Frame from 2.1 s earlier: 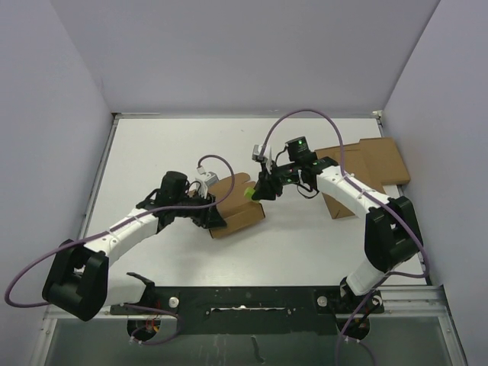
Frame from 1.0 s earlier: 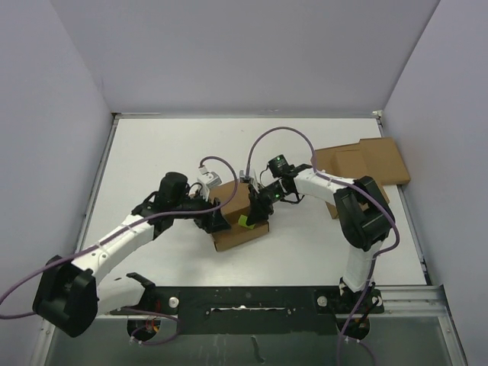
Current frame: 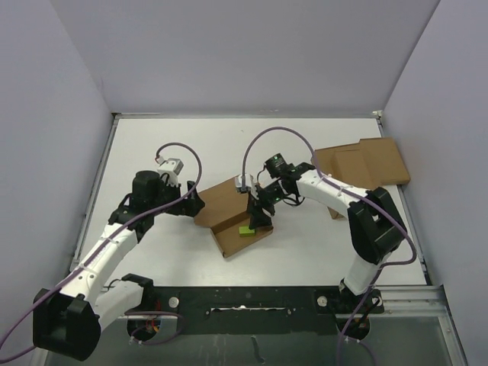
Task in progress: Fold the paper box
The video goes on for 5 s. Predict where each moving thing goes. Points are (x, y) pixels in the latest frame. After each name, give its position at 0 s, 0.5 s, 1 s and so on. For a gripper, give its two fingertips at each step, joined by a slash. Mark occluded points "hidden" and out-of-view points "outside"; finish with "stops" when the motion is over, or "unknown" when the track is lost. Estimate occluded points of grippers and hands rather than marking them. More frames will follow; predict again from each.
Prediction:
brown cardboard box: (233, 216) (233, 216) (234, 215) (235, 212) (237, 206) (239, 203) (239, 203) (239, 204) (240, 204) (241, 202) (242, 200)
small green block: (247, 231) (247, 231) (246, 232) (244, 233) (242, 228) (243, 225) (246, 226) (247, 227) (247, 227) (250, 224) (252, 221)
robot's left gripper: (180, 199)/(204, 203) (183, 223)/(198, 218) (189, 216)/(196, 210) (197, 208)/(198, 208) (201, 190)/(202, 190) (201, 185)/(202, 185) (207, 186)/(208, 187) (208, 187)/(209, 188) (208, 187)/(209, 188) (194, 181)/(209, 194) (196, 175)/(207, 183)
robot's right gripper: (250, 227)/(247, 213) (262, 200)/(262, 184) (260, 202)/(260, 186) (260, 202)/(260, 188) (275, 183)/(279, 172) (287, 170)/(300, 150) (281, 191)/(287, 179) (275, 197)/(279, 187) (274, 197)/(275, 196) (277, 195)/(277, 194) (277, 193)/(277, 192)

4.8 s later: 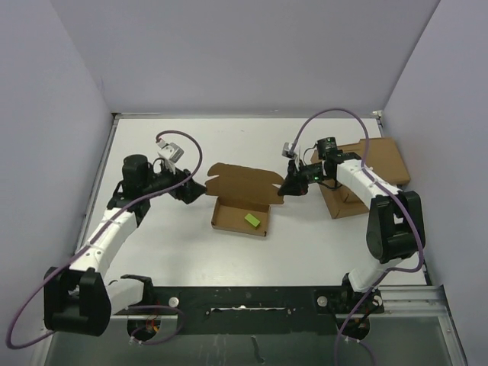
brown cardboard box: (242, 200) (242, 201) (242, 202) (242, 202) (240, 197) (239, 188) (239, 189) (239, 190) (239, 191) (239, 195) (239, 197)
small green block: (252, 220) (252, 221) (253, 222) (254, 221) (253, 214) (254, 202) (252, 203) (250, 204) stops
robot's left gripper: (192, 177)/(206, 188) (201, 180)/(209, 185) (208, 184)/(212, 187) (212, 187)/(212, 188) (207, 188)/(208, 188) (206, 182)/(207, 183) (204, 177)/(206, 177) (207, 182)/(208, 182) (210, 185)/(211, 185) (210, 189)/(211, 189) (210, 192)/(212, 192)
robot's right gripper: (278, 193)/(278, 192) (277, 193)/(277, 192) (277, 194)/(277, 192) (277, 193)/(277, 192) (269, 182)/(270, 180) (264, 171)/(265, 169) (261, 172)/(262, 170) (262, 175)/(263, 174) (264, 180)/(265, 178) (263, 186)/(265, 184) (262, 188)/(264, 187)

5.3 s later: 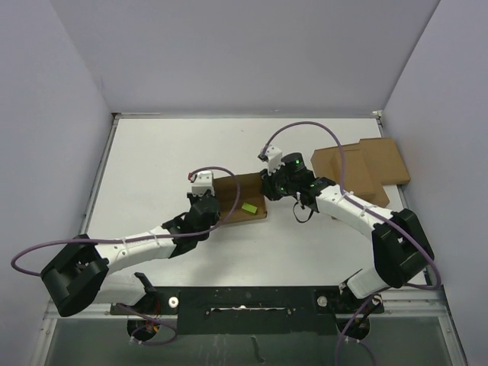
brown cardboard box: (239, 199) (240, 203) (240, 206) (241, 209) (241, 209) (241, 209) (241, 209) (241, 210) (242, 210) (242, 210) (244, 214)
robot's left gripper: (210, 194)/(211, 194) (211, 198)/(212, 198) (212, 203)/(214, 203) (204, 206)/(218, 207) (193, 197)/(214, 201) (207, 180)/(215, 180) (224, 192)/(231, 192) (225, 194)/(232, 195) (226, 195)/(232, 196) (227, 199)/(232, 200) (226, 206)/(231, 206)
robot's right gripper: (261, 191)/(263, 189) (262, 196)/(264, 194) (264, 200)/(267, 198) (265, 201)/(268, 198) (266, 201)/(268, 198) (266, 201)/(269, 198) (265, 203)/(270, 198) (281, 217)/(287, 202) (278, 193)/(278, 189) (255, 198)/(255, 197) (254, 212)/(254, 211)

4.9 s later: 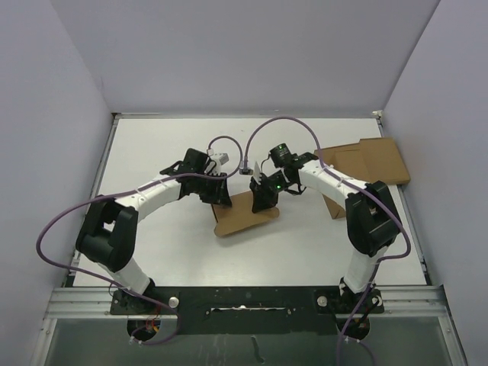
robot's left gripper: (226, 204)/(231, 205) (226, 206)/(231, 207) (214, 184)/(229, 190) (200, 213)/(219, 213) (202, 217)/(219, 211) (205, 222)/(220, 212) (215, 229)/(229, 219) (218, 224)/(229, 215) (219, 221)/(226, 214) (218, 220)/(224, 212) (212, 215)/(217, 204)
robot's right gripper: (253, 211)/(253, 210) (255, 214)/(255, 212) (264, 203)/(267, 195) (263, 203)/(268, 200) (262, 202)/(265, 201) (264, 200)/(265, 200) (265, 200)/(266, 200) (264, 200)/(266, 200) (265, 200)/(267, 200) (272, 193)/(276, 190) (275, 206)/(275, 178)

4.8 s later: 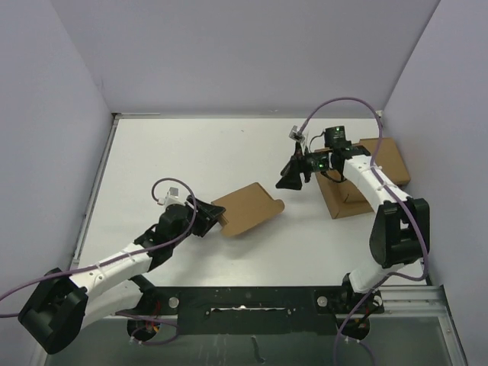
brown cardboard box: (247, 210) (241, 203) (240, 202) (239, 202) (240, 202) (240, 201) (249, 190) (258, 182) (246, 203) (244, 211) (247, 214)
robot's left gripper: (217, 218)/(223, 208) (212, 212)/(216, 200) (215, 215)/(220, 202) (217, 214)/(221, 201) (218, 212)/(222, 199) (220, 214)/(225, 192) (207, 207)/(215, 185) (195, 209)/(211, 208) (201, 218)/(217, 211) (206, 223)/(222, 212) (216, 215)/(232, 205)
robot's right gripper: (276, 186)/(280, 174) (269, 218)/(266, 188) (257, 220)/(252, 191) (250, 215)/(247, 190) (250, 208)/(248, 193) (251, 210)/(250, 195) (255, 203)/(257, 189) (261, 193)/(264, 183) (248, 208)/(250, 206) (244, 212)/(246, 214) (246, 213)/(249, 215)

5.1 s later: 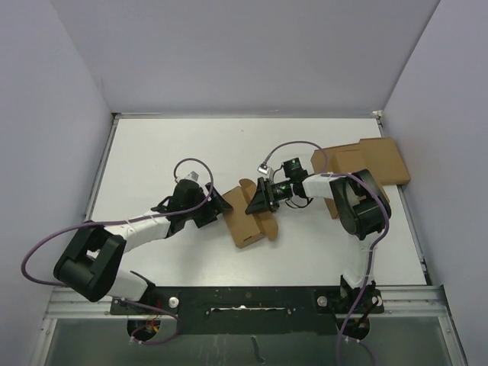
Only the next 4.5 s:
robot's left gripper: (216, 217)/(231, 207) (220, 216)/(234, 207) (219, 215)/(234, 207) (223, 213)/(235, 206) (224, 205)/(237, 199) (223, 204)/(237, 200) (226, 206)/(239, 201) (215, 200)/(233, 195) (207, 216)/(222, 212) (213, 215)/(227, 210)
robot's right gripper: (246, 213)/(251, 215) (252, 210)/(260, 209) (266, 201)/(269, 200) (256, 214)/(256, 214) (251, 220)/(251, 220) (262, 205)/(263, 204) (257, 203)/(257, 203) (264, 197)/(265, 194) (276, 244)/(268, 222) (268, 250)/(259, 235)

